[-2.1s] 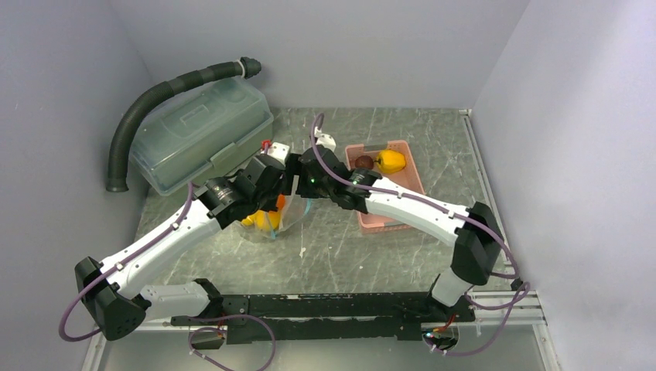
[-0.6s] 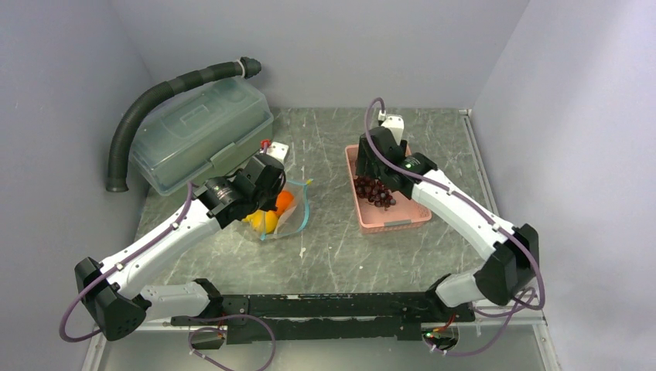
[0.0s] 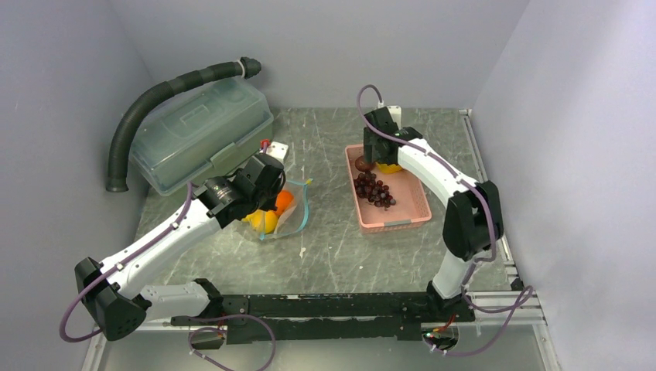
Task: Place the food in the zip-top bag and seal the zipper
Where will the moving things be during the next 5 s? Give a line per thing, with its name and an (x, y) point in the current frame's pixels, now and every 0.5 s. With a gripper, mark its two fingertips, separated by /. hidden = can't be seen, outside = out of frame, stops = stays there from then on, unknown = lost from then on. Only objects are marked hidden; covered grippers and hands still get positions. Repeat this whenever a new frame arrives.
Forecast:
yellow bell pepper: (391, 161) (391, 162) (391, 162) (391, 163) (391, 164) (391, 165) (392, 169) hidden (403, 184) stops
robot's right gripper: (375, 159)/(400, 159) (378, 158)/(401, 158) (380, 159)/(402, 160) (383, 160)/(401, 160) (391, 157)/(399, 157) (392, 162)/(398, 163) (394, 173)/(399, 173) (397, 194)/(408, 195) (392, 178)/(415, 182) (386, 171)/(410, 173) (388, 174)/(413, 175)

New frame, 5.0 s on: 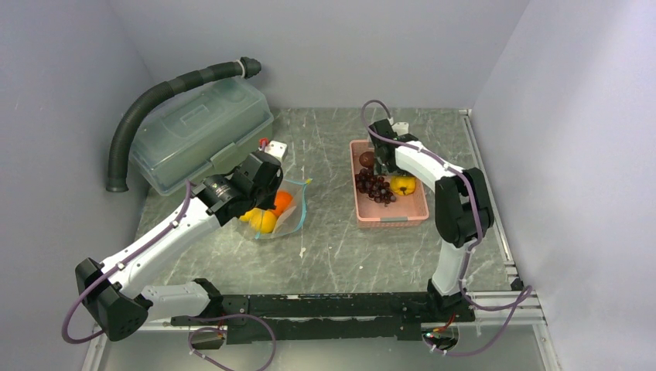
yellow bell pepper: (403, 184) (402, 185) (402, 181) (386, 167) (337, 182) (318, 202) (299, 209) (290, 211) (286, 213) (282, 217) (280, 220)
robot's right gripper: (388, 174)/(413, 175) (390, 180)/(413, 180) (393, 176)/(414, 177) (375, 158)/(397, 161) (325, 181)/(344, 179) (305, 202)/(322, 199) (285, 208)/(302, 207) (277, 208)/(295, 211) (279, 203)/(298, 210) (278, 197)/(300, 208) (283, 193)/(304, 202)

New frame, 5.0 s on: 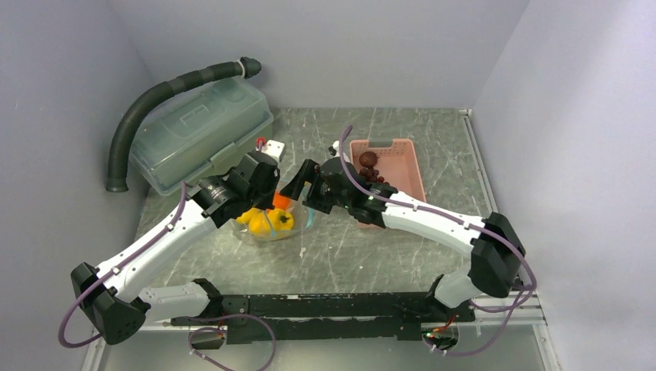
clear zip-top bag: (274, 211) (274, 211) (275, 211) (274, 209) (278, 198) (281, 195) (284, 193) (283, 198) (289, 207) (292, 188) (288, 199)
yellow bell pepper: (280, 220) (279, 222) (279, 222) (276, 221) (282, 210) (284, 210) (286, 210) (285, 215) (291, 221) (294, 203) (293, 214)
orange fruit: (280, 201) (280, 202) (280, 203) (279, 200) (285, 191) (288, 191) (291, 191) (289, 196) (294, 200) (298, 180) (295, 192)
yellow lemon: (259, 224) (259, 224) (258, 223) (259, 222) (266, 215) (268, 217) (270, 219) (269, 225) (278, 225) (282, 209) (273, 218)
elongated yellow fruit: (250, 213) (252, 212) (252, 212) (253, 211) (265, 198) (267, 195) (269, 193) (266, 199) (275, 205) (279, 183) (272, 197)
robot's left gripper: (269, 195)/(269, 195) (269, 195)/(269, 195) (269, 195)/(269, 195) (269, 195)/(269, 195) (258, 187)/(258, 187) (261, 182)/(261, 182) (274, 198)/(274, 198) (269, 182)/(269, 182) (272, 190)/(272, 190) (278, 172)/(278, 172) (279, 198)/(279, 198)
robot's right gripper: (282, 192)/(303, 202) (298, 208)/(316, 213) (297, 222)/(311, 226) (297, 217)/(298, 217) (301, 201)/(301, 201) (308, 194)/(309, 194) (314, 214)/(314, 214) (309, 193)/(309, 193) (309, 199)/(309, 199) (312, 190)/(312, 190) (312, 208)/(312, 208)

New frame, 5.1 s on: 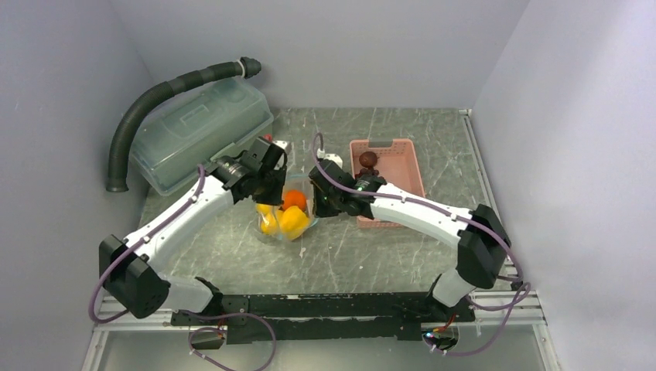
clear zip-top bag: (287, 208) (288, 194) (284, 202) (280, 206) stops
yellow bell pepper: (293, 222) (289, 213) (281, 219) stops
yellow lemon: (271, 224) (273, 221) (262, 226) (258, 227) stops
elongated yellow fruit: (270, 207) (275, 192) (268, 199) (269, 201) (266, 202) stops
robot's left gripper: (280, 202)/(280, 202) (275, 182)/(275, 182) (272, 186)/(272, 186) (270, 187)/(270, 187) (271, 190)/(271, 190) (267, 190)/(267, 190) stops
robot's right gripper: (315, 211)/(315, 211) (313, 193)/(313, 193) (309, 197)/(315, 196) (318, 181)/(335, 179) (366, 163)/(387, 163) (374, 174)/(400, 173) (369, 187)/(395, 184) (365, 185)/(390, 182) (364, 186)/(387, 182) (374, 186)/(379, 185) (381, 186)/(384, 185)

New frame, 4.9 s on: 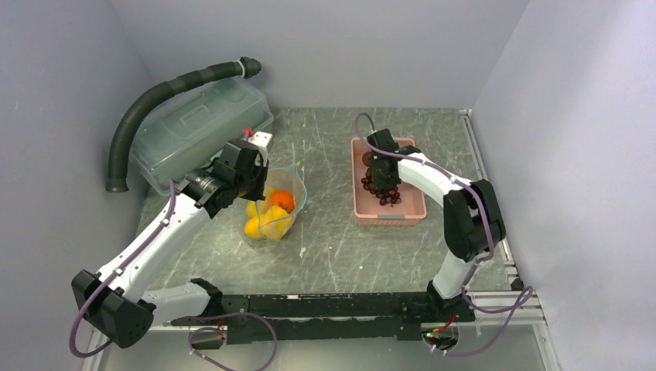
bunch of dark red grapes: (381, 188) (387, 175) (373, 169) (343, 171) (313, 175) (294, 183) (285, 187) (279, 196) (280, 205) stops
robot's right gripper: (380, 187)/(384, 187) (387, 177)/(391, 177) (377, 173)/(382, 172) (349, 174)/(353, 173) (320, 179)/(324, 177) (299, 186)/(303, 184) (285, 187)/(289, 185) (279, 198)/(283, 196) (282, 211)/(286, 209) (272, 194)/(285, 190) (275, 192)/(296, 186)

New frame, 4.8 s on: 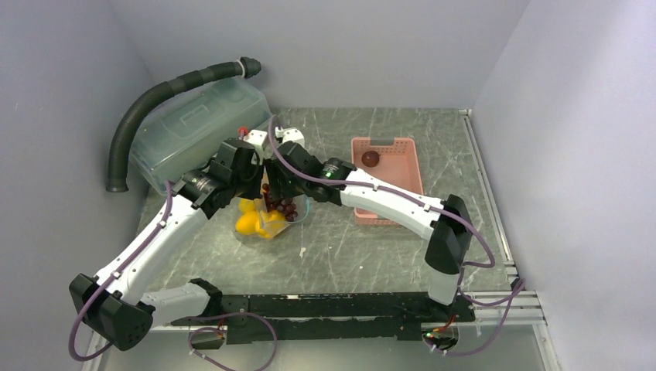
clear zip-top bag: (272, 206) (272, 206) (278, 203) (284, 199) (288, 199) (287, 204) stops
yellow bell pepper: (272, 223) (271, 223) (282, 222) (293, 221) stops
orange fruit: hidden hidden hidden hidden (309, 195) (297, 192) stops
yellow lemon: (248, 223) (247, 222) (266, 226) (286, 229) (295, 231) (284, 231) (277, 232) stops
robot's right gripper: (272, 190)/(292, 184) (286, 193)/(307, 188) (291, 212)/(311, 209) (297, 205)/(297, 205) (301, 175)/(301, 175) (319, 200)/(319, 200) (316, 184)/(317, 184) (313, 190)/(321, 189) (327, 160)/(346, 160) (360, 145)/(387, 148) (373, 154)/(398, 159)

